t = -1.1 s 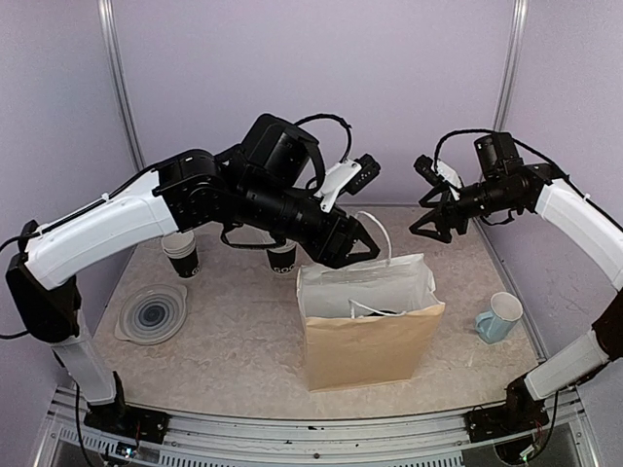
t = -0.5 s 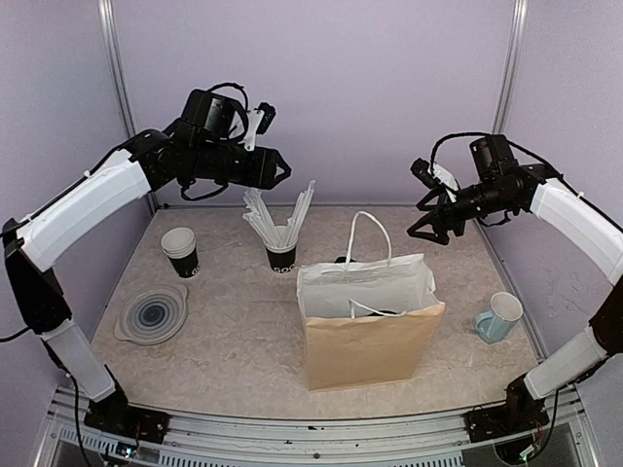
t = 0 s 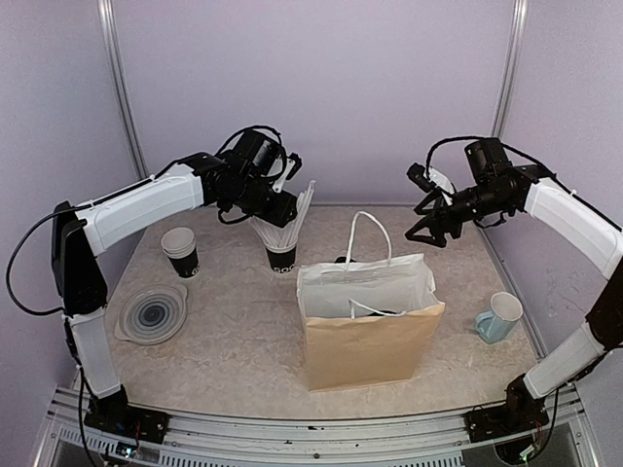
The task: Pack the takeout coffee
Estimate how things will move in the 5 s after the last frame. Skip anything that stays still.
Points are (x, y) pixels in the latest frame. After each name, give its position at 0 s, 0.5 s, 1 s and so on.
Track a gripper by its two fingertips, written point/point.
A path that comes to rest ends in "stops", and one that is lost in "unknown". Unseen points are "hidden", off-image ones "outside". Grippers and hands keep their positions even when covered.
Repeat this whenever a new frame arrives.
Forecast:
robot's left gripper: (279, 209)/(295, 216) (281, 188)/(297, 194) (302, 181)/(315, 185) (300, 190)/(316, 198) (291, 205)/(301, 211) (290, 217)/(299, 222) (293, 220)/(293, 220) (286, 207)/(296, 213) (293, 211)/(303, 217) (297, 217)/(300, 219) (298, 211)/(298, 211)
robot's right gripper: (408, 236)/(417, 212) (407, 237)/(416, 214) (407, 237)/(416, 214) (407, 237)/(416, 214) (405, 240)/(414, 217) (405, 242)/(414, 220) (405, 245)/(414, 222) stops

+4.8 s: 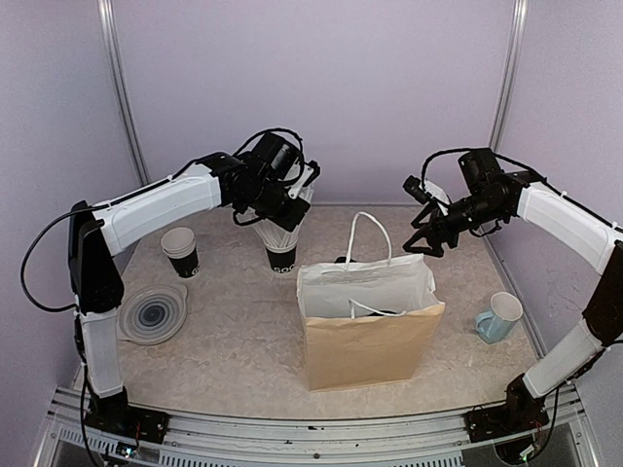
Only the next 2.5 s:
white paper-wrapped straw: (292, 227) (287, 212) (269, 137) (281, 149) (353, 233) (399, 297)
robot's left gripper: (298, 218)/(299, 218) (290, 186)/(290, 186) (251, 101)/(251, 101) (230, 92)/(230, 92) (355, 182)/(355, 182) (391, 259)/(398, 265)

